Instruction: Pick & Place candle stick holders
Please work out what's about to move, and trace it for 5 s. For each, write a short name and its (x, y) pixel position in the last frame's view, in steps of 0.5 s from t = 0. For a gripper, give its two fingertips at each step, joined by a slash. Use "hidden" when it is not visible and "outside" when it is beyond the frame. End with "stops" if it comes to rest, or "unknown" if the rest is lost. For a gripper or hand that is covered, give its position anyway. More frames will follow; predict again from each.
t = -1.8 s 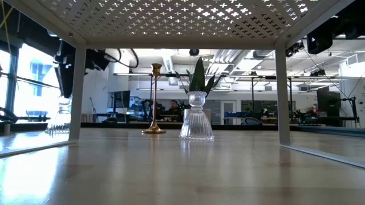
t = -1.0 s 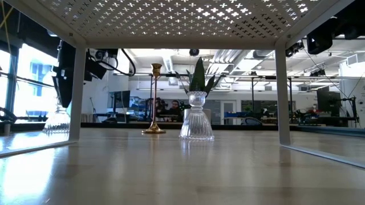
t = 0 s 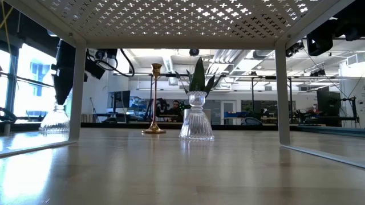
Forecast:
ribbed clear glass candle holder: (58, 114) (69, 69) hidden hidden hidden hidden hidden hidden hidden hidden hidden
robot's left gripper: (79, 94)/(79, 95) (93, 53)/(93, 53) (107, 2)/(107, 1) outside outside outside outside outside outside outside outside

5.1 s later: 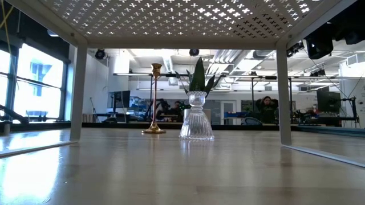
robot's left gripper: outside outside outside outside outside outside (157, 6)/(155, 5) (155, 21)/(154, 18) (159, 28)/(158, 26) (158, 45)/(157, 43) (161, 42)/(159, 40)
robot's right gripper: (312, 19)/(296, 33) (312, 19)/(296, 33) (312, 19)/(296, 33) (313, 19)/(296, 33) (313, 19)/(296, 33) (313, 20)/(297, 34) (313, 21)/(297, 35) (313, 22)/(297, 35) (313, 25)/(297, 38) (313, 25)/(297, 38) (313, 28)/(297, 40)

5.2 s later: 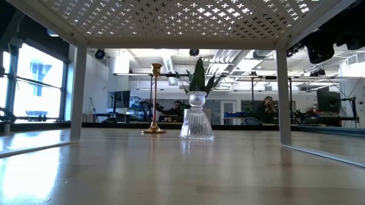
tall brass candlestick holder: (155, 99) (155, 99) (155, 99) (155, 99) (155, 99) (155, 99) (155, 99) (152, 98) (152, 88) (164, 68) (181, 56)
robot's left gripper: (162, 45)/(160, 42) (160, 59)/(158, 56) (164, 60)/(162, 58) (166, 60)/(164, 58) (166, 60)/(164, 58) (166, 68)/(164, 66) (165, 70)/(164, 69) (162, 71)/(162, 71) (162, 61)/(162, 61) (170, 37)/(170, 37) (174, 30)/(174, 30)
robot's right gripper: (313, 27)/(297, 40) (313, 28)/(297, 41) (312, 29)/(297, 41) (313, 29)/(297, 41) (313, 30)/(297, 42) (313, 30)/(297, 42) (314, 32)/(298, 44) (314, 32)/(298, 44) (314, 32)/(298, 44) (314, 30)/(298, 43) (303, 32)/(292, 43)

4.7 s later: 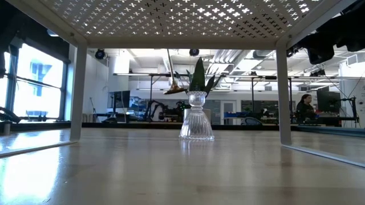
tall brass candlestick holder: (170, 60) (188, 54) (206, 50) (226, 50) (234, 48) (237, 46) stops
robot's left gripper: (173, 32)/(173, 32) (182, 28)/(182, 28) (201, 21)/(201, 21) (219, 19)/(219, 19) (221, 17)/(221, 17) (222, 14)/(222, 14) (222, 14)/(222, 14) (222, 14)/(222, 13) (222, 13)/(222, 13) (224, 14)/(223, 11) (216, 0)/(216, 2)
robot's right gripper: (313, 31)/(298, 42) (293, 40)/(288, 48) (289, 35)/(286, 44) (279, 30)/(277, 39) (251, 30)/(251, 37) (235, 44)/(237, 50) (234, 47)/(237, 53) (235, 50)/(236, 53) (236, 51)/(236, 52) stops

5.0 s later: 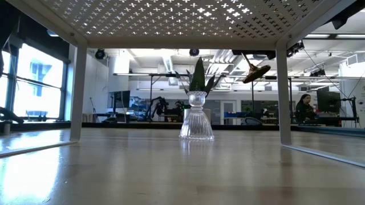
robot's left gripper: outside/(214, 1) outside outside outside outside outside stops
robot's right gripper: (237, 54)/(237, 54) (249, 35)/(249, 36) outside outside outside outside outside outside outside outside outside

